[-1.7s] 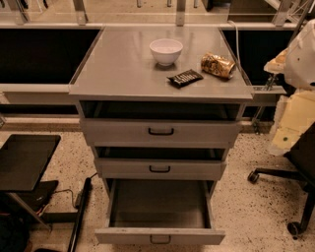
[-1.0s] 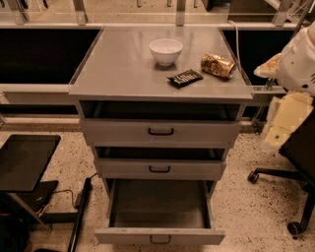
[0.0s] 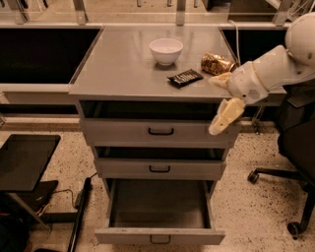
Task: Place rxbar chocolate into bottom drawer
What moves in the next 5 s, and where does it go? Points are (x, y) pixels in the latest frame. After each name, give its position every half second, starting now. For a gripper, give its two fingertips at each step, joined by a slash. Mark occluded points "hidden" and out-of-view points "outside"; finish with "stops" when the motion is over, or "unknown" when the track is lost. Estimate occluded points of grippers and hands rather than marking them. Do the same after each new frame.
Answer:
robot gripper with yellow fingers: (212, 132)/(209, 81) (189, 122)/(189, 72) (168, 111)/(170, 65) (163, 110)/(164, 65) (168, 99)/(171, 54) (176, 88)/(182, 43) (179, 83)/(187, 38) (180, 87)/(187, 44) (180, 91)/(187, 48) (180, 91)/(187, 50) (180, 92)/(187, 51)

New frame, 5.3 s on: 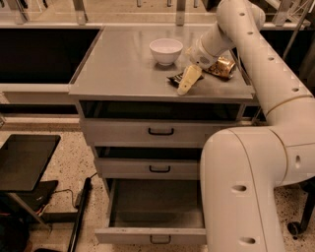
black rxbar chocolate bar: (185, 78) (185, 78) (186, 78) (186, 77) (193, 69) (205, 52) (221, 25) (218, 19) (217, 24) (205, 57) (209, 94)
robot gripper with yellow fingers: (181, 93)/(187, 52) (179, 91)/(182, 60) (176, 85)/(178, 69) (177, 82)/(178, 71) (184, 72)/(184, 62) (195, 51)/(196, 43) (210, 18)/(215, 11) (205, 8)/(210, 2) (203, 15)/(209, 7) (192, 51)/(199, 41) (196, 87)/(201, 79)

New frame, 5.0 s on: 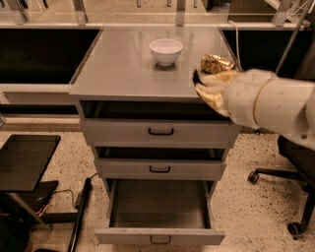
black rxbar chocolate bar: (209, 94) (213, 111) (214, 117) (222, 105) (229, 94) (233, 89) (227, 93) (205, 137) (193, 162) (187, 177) (180, 200)
robot gripper with yellow fingers: (196, 87)/(201, 79) (203, 106)/(208, 99) (205, 112)/(210, 106) (212, 100)/(218, 93) (218, 90)/(222, 82) (221, 85)/(225, 76) (217, 90)/(221, 81) (197, 132)/(201, 125) (187, 157)/(190, 151) (181, 173)/(184, 167) (175, 197)/(178, 192)

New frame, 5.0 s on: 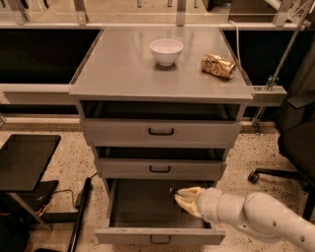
black rxbar chocolate bar: (180, 200) (173, 212) (166, 221) (167, 219) (168, 212) (172, 205) (178, 205) (182, 207) stops
robot gripper with yellow fingers: (175, 197)/(178, 192) (168, 208)/(172, 203) (162, 218)/(166, 214) (163, 215)/(166, 211) (163, 207)/(166, 203) (167, 201)/(171, 198) (174, 202)/(177, 198) (178, 204)/(181, 200) (177, 205)/(180, 201) (178, 207)/(181, 202) (177, 208)/(181, 203)

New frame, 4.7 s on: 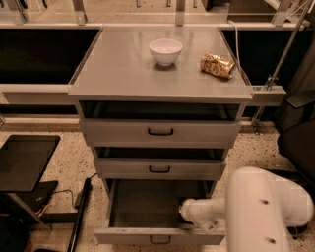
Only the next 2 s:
robot gripper with yellow fingers: (180, 208)/(183, 203) (176, 207)/(180, 202) (175, 208)/(179, 202) (174, 209)/(180, 200) (172, 213)/(182, 196)

